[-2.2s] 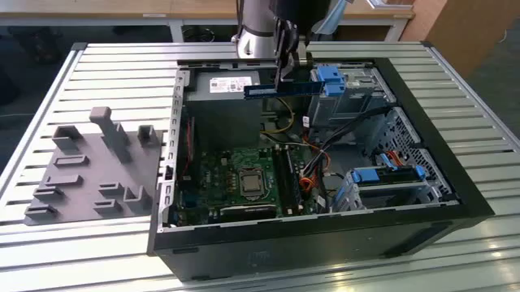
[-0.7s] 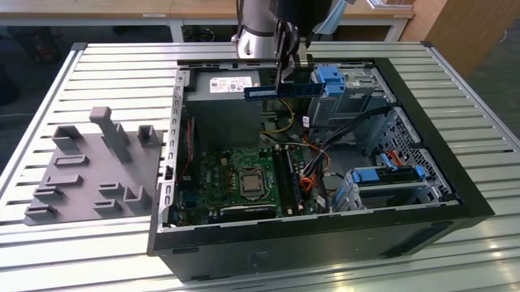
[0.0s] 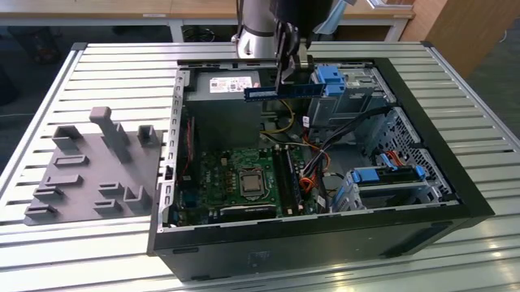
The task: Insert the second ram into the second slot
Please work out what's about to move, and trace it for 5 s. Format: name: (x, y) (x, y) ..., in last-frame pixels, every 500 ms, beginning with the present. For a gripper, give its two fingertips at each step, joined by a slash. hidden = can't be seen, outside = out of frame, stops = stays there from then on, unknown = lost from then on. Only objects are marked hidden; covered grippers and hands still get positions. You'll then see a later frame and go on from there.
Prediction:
blue RAM stick: (284, 92) (285, 93) (285, 95) (285, 97) (285, 98) (286, 99) (286, 102) (286, 104) stops
gripper: (283, 90)/(284, 92) (284, 91)/(284, 93) (284, 93)/(284, 94) (284, 94)/(284, 96) (283, 96)/(284, 97) (284, 98)/(284, 99) (285, 100)/(285, 102) stops

